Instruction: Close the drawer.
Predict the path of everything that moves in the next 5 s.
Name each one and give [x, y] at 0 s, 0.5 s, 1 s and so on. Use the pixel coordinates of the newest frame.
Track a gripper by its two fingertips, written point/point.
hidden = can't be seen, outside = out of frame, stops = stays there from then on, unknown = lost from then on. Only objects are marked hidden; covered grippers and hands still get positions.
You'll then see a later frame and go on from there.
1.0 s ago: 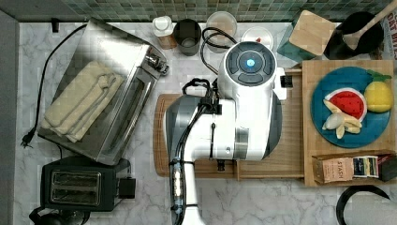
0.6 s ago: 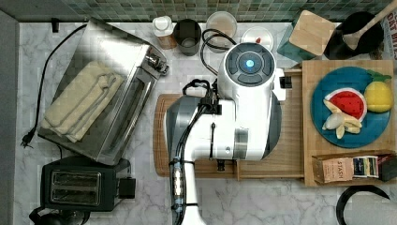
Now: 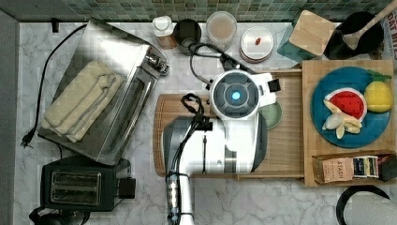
wooden drawer with black handle: [269, 124] [269, 124] [269, 124] [269, 124] [269, 124] [269, 124] [269, 124] [282, 124] [304, 124] [328, 123] [332, 123]
small green bowl: [265, 113] [265, 113] [265, 113] [265, 113] [265, 113] [265, 113] [265, 113] [277, 113] [300, 112] hidden hidden
gripper: [230, 100]/[226, 97] [212, 115]/[206, 113] [199, 109]/[193, 108] [191, 117]/[186, 117] [195, 126]/[190, 127] [200, 123]/[195, 123] [206, 123]/[201, 123] [226, 123]/[221, 124] [250, 124]/[245, 124] [277, 123]/[272, 124] [280, 123]/[276, 124]

